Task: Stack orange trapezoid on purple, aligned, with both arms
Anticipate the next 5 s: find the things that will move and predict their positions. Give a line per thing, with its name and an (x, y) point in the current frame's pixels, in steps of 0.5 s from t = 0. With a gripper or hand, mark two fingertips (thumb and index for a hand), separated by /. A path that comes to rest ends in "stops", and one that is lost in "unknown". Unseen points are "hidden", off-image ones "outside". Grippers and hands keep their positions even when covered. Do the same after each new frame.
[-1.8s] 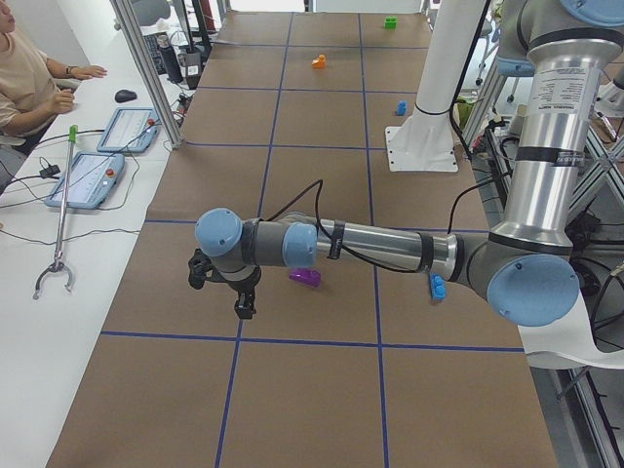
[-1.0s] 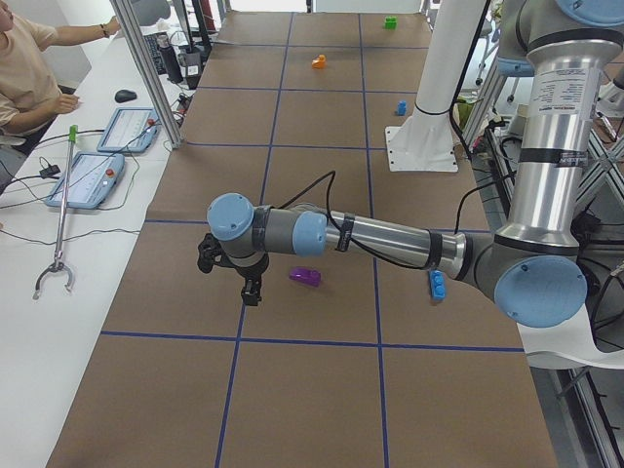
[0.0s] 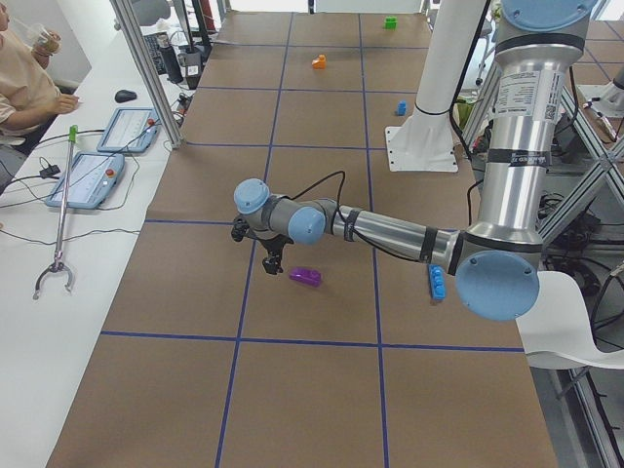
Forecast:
purple trapezoid block: (305, 277) (305, 277) (305, 277) (305, 277) (305, 277) (299, 243) (294, 203) (305, 163) (310, 142) stops
hand on the right: (45, 37)/(55, 34) (44, 36)/(54, 32) (44, 35)/(53, 30) (43, 33)/(53, 28) (71, 30)/(81, 27) (96, 27)/(104, 23) (112, 31)/(117, 27) (82, 69)/(88, 70) (71, 88)/(77, 88) (77, 87)/(83, 83) outside
robot's left gripper: (279, 271)/(289, 245) (291, 275)/(302, 251) (300, 280)/(312, 257) (305, 286)/(316, 263) (308, 287)/(317, 267) (309, 271)/(312, 263) (303, 207)/(305, 199) (317, 159)/(317, 152) (316, 144)/(317, 139) stops

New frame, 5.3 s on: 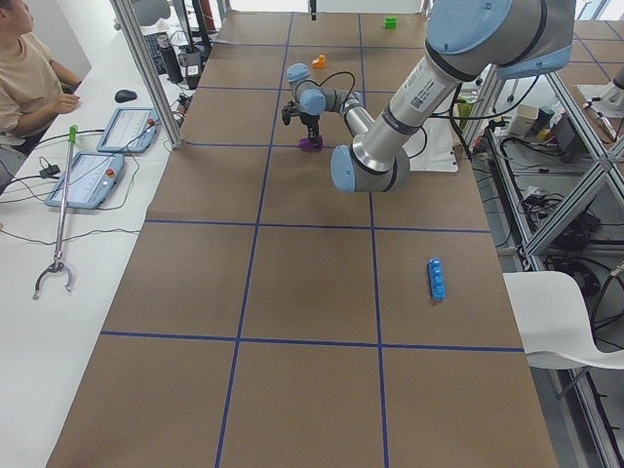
robot's left gripper: (318, 148)/(318, 143) (318, 148)/(319, 143) (318, 149)/(319, 142) (311, 142)/(313, 127) (301, 133)/(303, 118) (300, 135)/(301, 120) (300, 137)/(301, 121) (300, 137)/(301, 122) (300, 138)/(301, 123) (300, 139)/(301, 123) (302, 149)/(304, 133)
robot's right gripper: (314, 21)/(313, 16) (314, 22)/(313, 16) (314, 22)/(313, 16) (315, 24)/(313, 19) (313, 42)/(313, 35) (315, 54)/(316, 46) (320, 63)/(321, 54) (322, 66)/(322, 56) (323, 69)/(323, 61) (320, 62)/(320, 59) (312, 63)/(313, 60)

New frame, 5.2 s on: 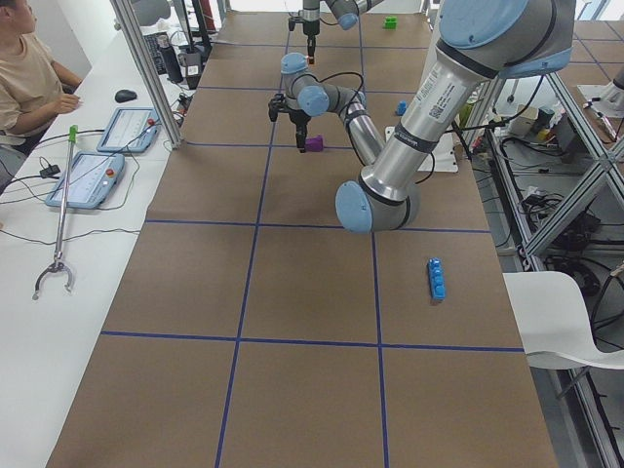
orange trapezoid block: (309, 59) (314, 92) hidden hidden hidden hidden hidden hidden hidden hidden hidden
robot's left gripper: (304, 158)/(307, 141) (304, 187)/(310, 169) (303, 195)/(308, 177) stops
robot's right gripper: (311, 70)/(312, 67) (317, 103)/(317, 100) (325, 126)/(325, 122) (321, 133)/(321, 128) (319, 134)/(319, 130) (320, 135)/(320, 131) (320, 137)/(320, 132) stops

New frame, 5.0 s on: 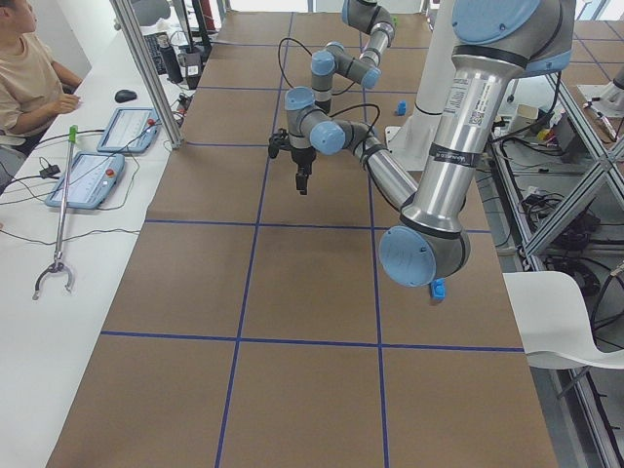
hand on the right: outside outside outside outside outside (76, 86)/(82, 83) (77, 85)/(82, 86) (78, 84)/(83, 90) (80, 86)/(86, 92) (69, 86)/(74, 93) (57, 86)/(62, 93)
robot's left gripper: (304, 194)/(309, 175) (304, 193)/(308, 175) (303, 193)/(308, 174) (298, 196)/(305, 177) (277, 227)/(288, 204) (251, 279)/(267, 251) (247, 313)/(263, 281) (248, 320)/(262, 287) (252, 325)/(263, 292) (266, 334)/(275, 300) (282, 332)/(291, 298)
robot's right gripper: (319, 141)/(318, 136) (319, 142)/(318, 134) (317, 135)/(315, 122) (314, 102)/(313, 91) (306, 67)/(306, 56) (307, 30)/(306, 20) (313, 12)/(312, 4) stops

